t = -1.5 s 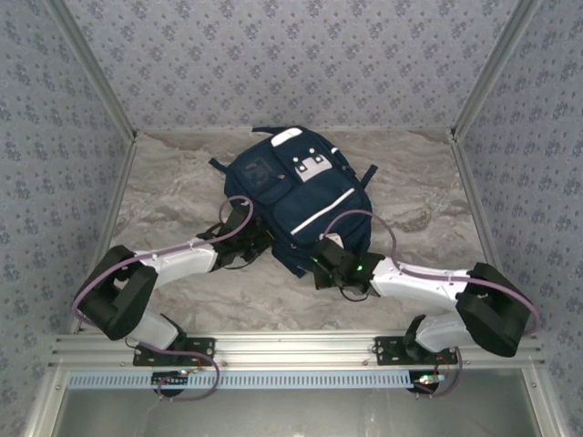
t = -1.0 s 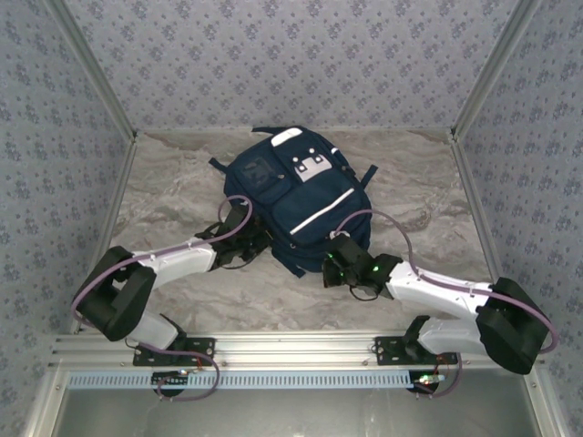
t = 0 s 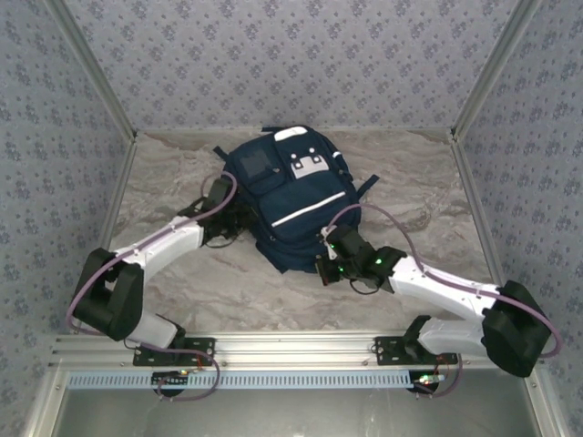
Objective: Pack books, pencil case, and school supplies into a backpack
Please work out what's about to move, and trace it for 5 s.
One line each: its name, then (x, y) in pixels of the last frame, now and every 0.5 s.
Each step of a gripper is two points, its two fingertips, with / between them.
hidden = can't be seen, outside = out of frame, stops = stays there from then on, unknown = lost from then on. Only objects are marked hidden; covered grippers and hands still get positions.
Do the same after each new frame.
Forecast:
navy blue backpack: (292, 197) (290, 197) (287, 197) (285, 198) (285, 198) (285, 198) (284, 198) (283, 198) (284, 198) (281, 199) (277, 201)
left gripper: (256, 214)/(254, 219) (258, 225)/(255, 231) (259, 237)/(256, 242) (261, 246)/(257, 251) (261, 246)/(257, 251) (259, 243)/(256, 248) (253, 235)/(250, 243) (254, 246)/(249, 256) (257, 248)/(253, 255) (249, 248)/(246, 253) (240, 249)/(238, 254)
right gripper: (316, 265)/(317, 259) (302, 266)/(303, 260) (288, 268)/(288, 261) (277, 269)/(277, 262) (288, 269)/(288, 263) (300, 264)/(300, 258) (283, 269)/(283, 263) (272, 267)/(272, 261) (280, 267)/(279, 261) (290, 263)/(289, 257) (294, 260)/(294, 254)

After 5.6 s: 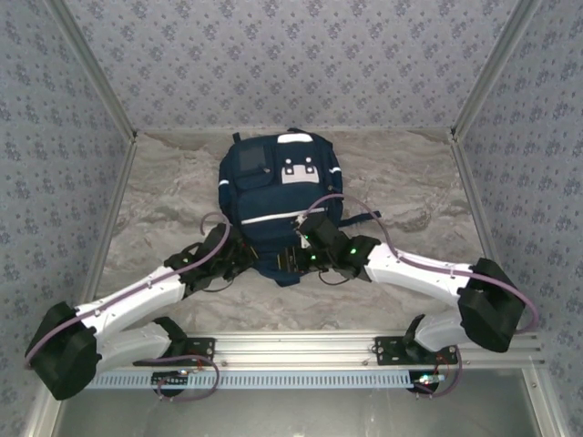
left gripper: (257, 254)/(254, 259) (279, 250)/(276, 255) (280, 250)/(277, 255) (278, 249)/(276, 254) (277, 248)/(275, 253) (275, 248)/(273, 252) (263, 248)/(262, 252) (252, 248)/(251, 252) stops
right gripper: (278, 265)/(278, 258) (292, 260)/(293, 254) (293, 258)/(294, 251) (303, 255)/(304, 249) (313, 252)/(313, 246) (321, 250)/(321, 244) (320, 247)/(320, 241) (320, 245)/(319, 239) (303, 250)/(304, 243) stops

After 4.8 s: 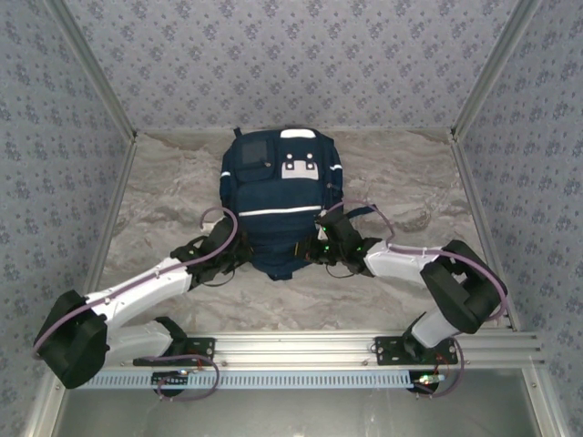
left gripper: (253, 249)/(251, 253) (252, 248)/(250, 252) (251, 248)/(250, 252) (251, 248)/(250, 252) (251, 248)/(250, 252) (251, 248)/(250, 252) (251, 247)/(249, 252) (251, 247)/(249, 252) (255, 244)/(254, 250) (262, 240)/(263, 248) (270, 236)/(271, 245)
right gripper: (295, 252)/(296, 246) (311, 246)/(313, 240) (308, 246)/(310, 240) (297, 251)/(298, 245) (294, 254)/(294, 248) (299, 252)/(299, 246) (303, 250)/(303, 244) (306, 250)/(306, 243) (310, 247)/(310, 240) (314, 243)/(315, 237) (318, 239)/(319, 233)

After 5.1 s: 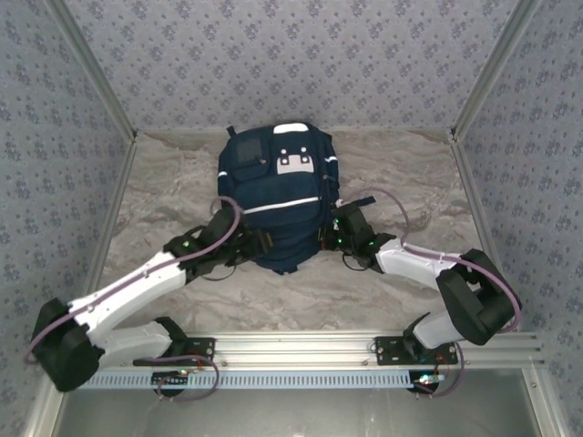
left gripper: (271, 236)/(272, 245) (310, 245)/(304, 256) (312, 241)/(307, 252) (315, 239)/(312, 248) (308, 237)/(305, 245) (301, 235)/(297, 241) (295, 235)/(291, 240) (290, 238)/(287, 243) (287, 240)/(283, 245) stops
right gripper: (319, 239)/(320, 232) (316, 243)/(317, 237) (322, 244)/(322, 238) (320, 243)/(322, 237) (322, 235)/(324, 229) (325, 227)/(326, 221) (324, 226)/(325, 220) (315, 237)/(314, 231) (310, 245)/(309, 238) (327, 228)/(327, 222) (334, 216)/(338, 210)

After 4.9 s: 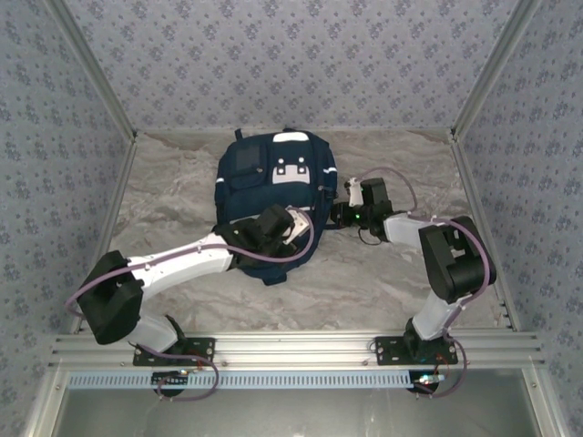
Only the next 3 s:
navy blue backpack: (274, 201) (278, 210) (282, 219) (284, 224) stops
left gripper: (295, 247)/(291, 251) (245, 233)/(262, 236) (194, 219)/(233, 221) (161, 213)/(209, 213) (156, 216)/(199, 215) stops
right gripper: (331, 216)/(331, 209) (347, 217)/(367, 213) (364, 219)/(404, 216) (380, 218)/(429, 220) (389, 212)/(435, 216) (387, 206)/(433, 210) (385, 208)/(430, 212)

